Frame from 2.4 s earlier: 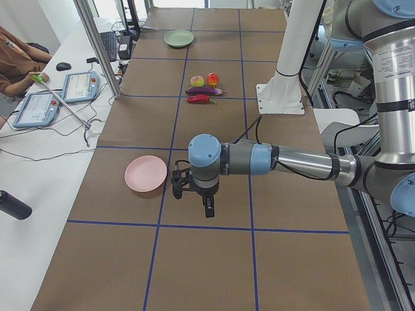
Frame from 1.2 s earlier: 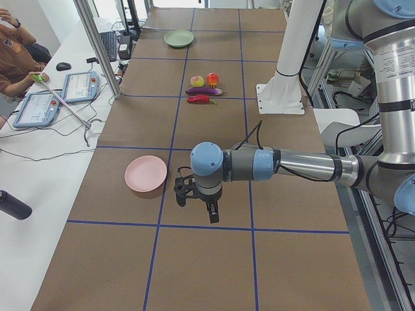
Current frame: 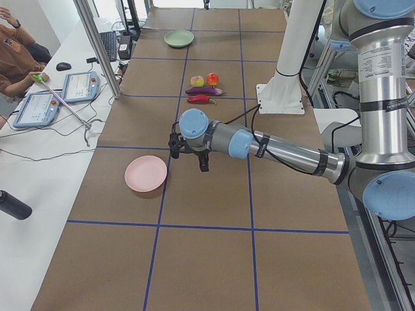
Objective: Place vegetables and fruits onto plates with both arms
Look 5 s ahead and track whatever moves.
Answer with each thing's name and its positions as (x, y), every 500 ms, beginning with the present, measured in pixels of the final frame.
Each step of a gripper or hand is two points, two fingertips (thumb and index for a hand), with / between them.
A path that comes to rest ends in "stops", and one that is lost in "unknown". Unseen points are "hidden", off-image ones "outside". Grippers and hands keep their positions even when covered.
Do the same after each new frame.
red chili pepper: (200, 100) (200, 100) (200, 100) (200, 100) (200, 100) (200, 100) (185, 112) (169, 126) (158, 140) (152, 155) (145, 169)
hand in image (person's left) on the right: (1, 15)/(1, 9) outside outside (45, 75)/(47, 80) stops
robot's left gripper: (205, 167)/(204, 146) (203, 129)/(202, 112) (204, 106)/(203, 92) (206, 101)/(207, 89) (206, 106)/(207, 95) (207, 104)/(208, 97) (203, 98)/(203, 94) (186, 116)/(185, 111) (158, 157)/(156, 152) (149, 170)/(146, 163) (148, 169)/(142, 154)
robot's right gripper: (207, 11)/(206, 10) (207, 18)/(206, 18) (207, 28)/(208, 27) (202, 37)/(204, 36) (203, 46)/(204, 44) (204, 50)/(206, 48) (204, 55)/(206, 52) (206, 65)/(208, 62) (209, 73)/(212, 69) (210, 76)/(213, 73) (210, 78)/(213, 73)

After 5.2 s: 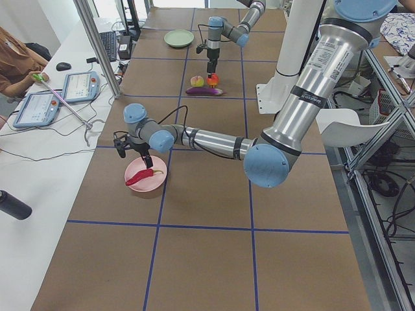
purple eggplant: (204, 91) (204, 91) (204, 91) (204, 91) (204, 91) (204, 91) (204, 91) (204, 91) (192, 94) (179, 97) (165, 112)
round red fruit: (213, 80) (213, 80) (208, 75) (195, 58) (181, 42) (173, 31) (177, 32) (179, 33) (177, 36) (175, 38) (174, 40)
robot's left gripper: (149, 168)/(142, 153) (150, 161)/(143, 146) (168, 127)/(161, 114) (191, 101)/(186, 89) (203, 97)/(201, 86) (201, 95)/(200, 85) (201, 96)/(200, 86) (205, 96)/(204, 88) (206, 94)/(206, 89) (188, 89)/(187, 84) (161, 124)/(157, 120)
robot's right gripper: (210, 79)/(213, 74) (211, 82)/(215, 77) (210, 80)/(213, 76) (189, 60)/(194, 57) (171, 40)/(177, 37) (170, 34)/(175, 30) (175, 36)/(180, 31) (178, 36)/(182, 30) (176, 36)/(180, 31) (178, 52)/(183, 48) (186, 66)/(191, 63)

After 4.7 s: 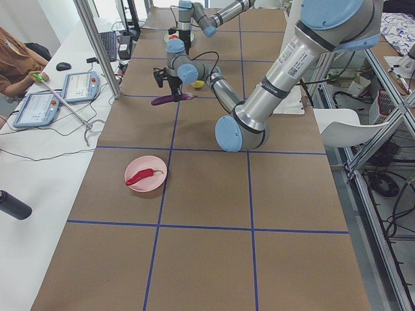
purple eggplant: (172, 98) (158, 124) (143, 150) (138, 160) stops
yellow-pink peach: (197, 82) (197, 82) (197, 82) (197, 82) (197, 82) (197, 82) (197, 82) (196, 81) (192, 77) (182, 56) (178, 42)
robot's left gripper: (176, 102)/(174, 98) (152, 139)/(148, 135) (142, 156)/(137, 151) (145, 158)/(134, 147) (147, 151)/(137, 141) (147, 150)/(137, 139) (147, 149)/(137, 138) (148, 148)/(137, 137) (148, 146)/(138, 135) (150, 139)/(140, 129) (155, 135)/(145, 124)
robot's right gripper: (182, 60)/(187, 57) (188, 67)/(193, 64) (189, 66)/(195, 63) (190, 65)/(195, 63) (192, 71)/(198, 69) (193, 78)/(201, 76) (193, 80)/(201, 78) (194, 83)/(201, 81) (190, 79)/(198, 78) (176, 56)/(183, 53) (175, 35)/(179, 31)

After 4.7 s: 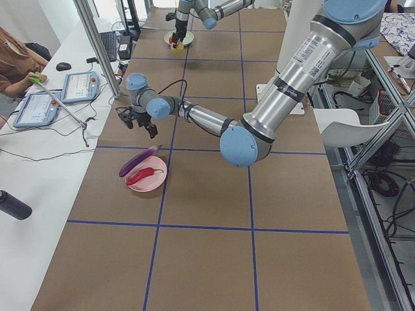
yellow-pink peach: (177, 46) (179, 39) (182, 31) stops
robot's left gripper: (153, 137)/(143, 127) (157, 134)/(146, 123) (159, 132)/(148, 122) (160, 132)/(149, 122) (162, 132)/(153, 121) (173, 161)/(171, 146) (181, 184)/(182, 167) (192, 204)/(194, 184) (195, 207)/(196, 187) (194, 212)/(194, 192) (195, 217)/(194, 196)
robot's right gripper: (175, 46)/(180, 42) (177, 30)/(181, 25) (181, 31)/(184, 26) (181, 34)/(184, 28) (179, 31)/(182, 25) (181, 20)/(184, 16) (190, 16)/(192, 12) (196, 17)/(196, 13) (197, 18)/(197, 14) (197, 16)/(198, 11) (199, 13)/(199, 8)

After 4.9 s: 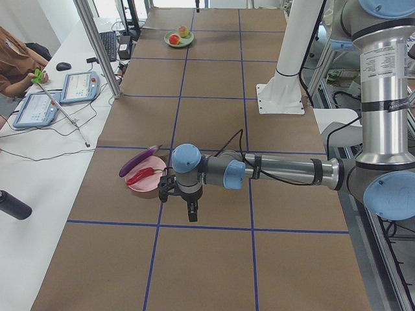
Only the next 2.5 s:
robot's left gripper: (194, 218)/(194, 197) (197, 215)/(195, 193) (194, 213)/(194, 191) (193, 211)/(192, 189) (195, 208)/(195, 186) (204, 199)/(204, 177)
robot's right gripper: (199, 14)/(198, 9) (200, 12)/(199, 7) (199, 10)/(199, 4) (200, 9)/(199, 3) (201, 8)/(200, 3) (201, 3)/outside

